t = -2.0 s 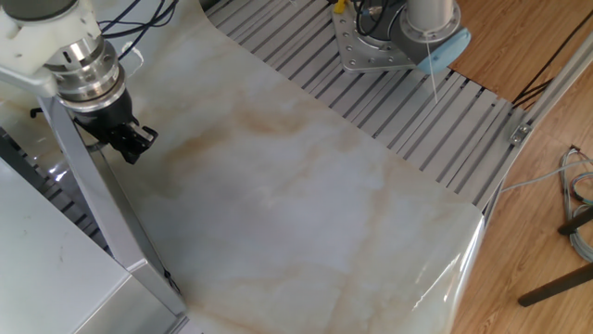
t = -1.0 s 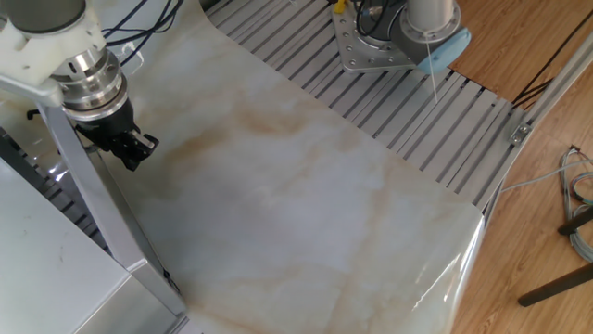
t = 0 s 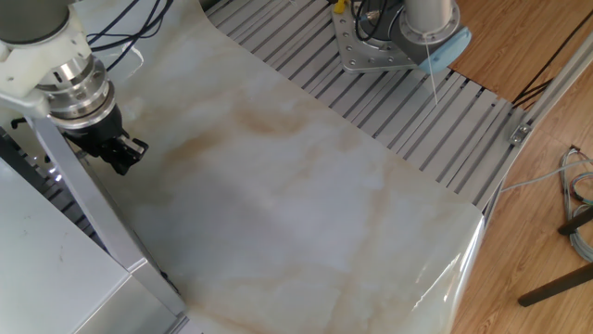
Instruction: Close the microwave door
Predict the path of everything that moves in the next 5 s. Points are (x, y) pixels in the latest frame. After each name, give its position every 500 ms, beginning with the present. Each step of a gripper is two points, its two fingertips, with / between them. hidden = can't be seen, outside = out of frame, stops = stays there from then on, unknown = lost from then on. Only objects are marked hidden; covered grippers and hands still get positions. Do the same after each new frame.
silver microwave door: (101, 211) (97, 213) (95, 215) (94, 216) (94, 216) (94, 216) (93, 216) (93, 217) (91, 219) (86, 222) (85, 223)
gripper: (125, 169)/(124, 169) (120, 172)/(119, 172) (115, 173)/(114, 173) (115, 176)/(114, 175) (114, 176)/(113, 176) (114, 175)/(114, 174) (117, 172)/(117, 171) (116, 177)/(116, 177) (112, 181)/(111, 181) (107, 183)/(106, 182) (106, 186)/(105, 186)

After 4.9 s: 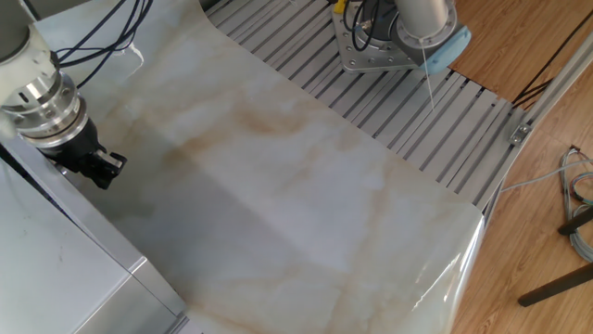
gripper: (106, 183)/(105, 183) (105, 191)/(104, 191) (104, 189)/(103, 189) (102, 190)/(101, 190) (101, 190)/(100, 190) (98, 191)/(97, 191) (95, 194)/(95, 194) (95, 194)/(94, 194) (95, 191)/(94, 191) (95, 191)/(94, 191) (99, 184)/(98, 184)

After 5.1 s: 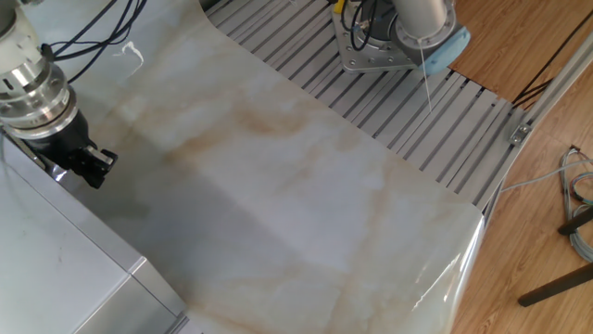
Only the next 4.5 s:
gripper: (99, 183)/(98, 182) (100, 177)/(99, 177) (113, 169)/(112, 169) (126, 164)/(125, 164) (128, 148)/(127, 148) (125, 145)/(124, 145) (133, 110)/(132, 110) (131, 112)/(130, 112) (136, 101)/(135, 101) (135, 88)/(134, 88)

